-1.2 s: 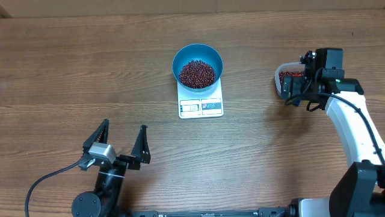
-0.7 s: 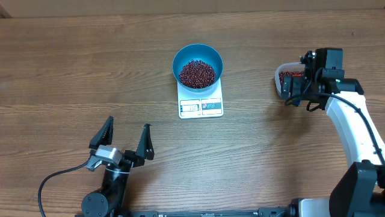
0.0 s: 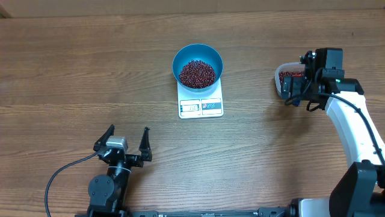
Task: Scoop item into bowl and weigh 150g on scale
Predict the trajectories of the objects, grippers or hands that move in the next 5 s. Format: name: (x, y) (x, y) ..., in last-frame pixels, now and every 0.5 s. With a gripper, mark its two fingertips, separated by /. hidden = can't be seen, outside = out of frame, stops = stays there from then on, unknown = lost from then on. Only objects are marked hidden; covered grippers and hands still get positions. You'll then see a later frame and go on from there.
robot's right gripper: (284, 88)/(313, 88) (284, 88)/(313, 88) (284, 88)/(313, 88) (284, 88)/(313, 88) (284, 88)/(313, 88) (284, 88)/(313, 88) (284, 88)/(313, 88) (284, 88)/(313, 88) (280, 81)/(309, 81) (280, 80)/(310, 77) (280, 104)/(311, 100)

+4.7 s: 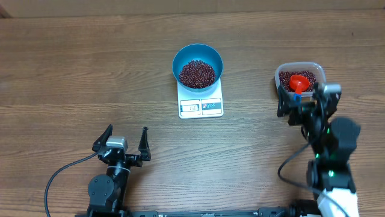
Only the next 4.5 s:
robot's right gripper: (281, 88)/(313, 85) (277, 115)/(307, 111) (276, 122)/(306, 120) (279, 122)/(309, 119) (276, 124)/(308, 118) (273, 125)/(305, 118) stops

